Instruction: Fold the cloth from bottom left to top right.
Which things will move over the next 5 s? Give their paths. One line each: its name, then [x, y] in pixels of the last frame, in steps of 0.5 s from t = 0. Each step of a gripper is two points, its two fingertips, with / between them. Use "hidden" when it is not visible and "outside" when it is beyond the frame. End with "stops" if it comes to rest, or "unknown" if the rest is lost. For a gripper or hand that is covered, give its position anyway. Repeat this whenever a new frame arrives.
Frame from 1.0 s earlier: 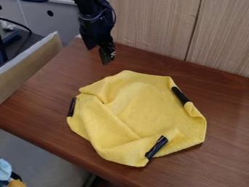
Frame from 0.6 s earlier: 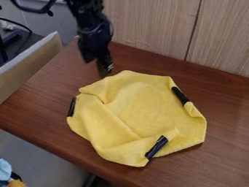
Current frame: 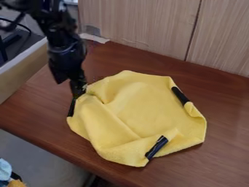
yellow cloth with black tape: [135, 117] [135, 117] [131, 116] [123, 113] [118, 109] [128, 110] [137, 111] [142, 113] [145, 114] [145, 115] [144, 118]
black robot gripper: [60, 83]/[77, 97] [58, 98]/[75, 110] [61, 103]/[70, 109] [59, 99]/[62, 100] [55, 91]/[58, 92] [83, 73]/[86, 74] [122, 78]/[125, 80] [144, 98]/[147, 100] [152, 110]/[157, 113] [150, 106]/[158, 115] [147, 102]/[161, 120]

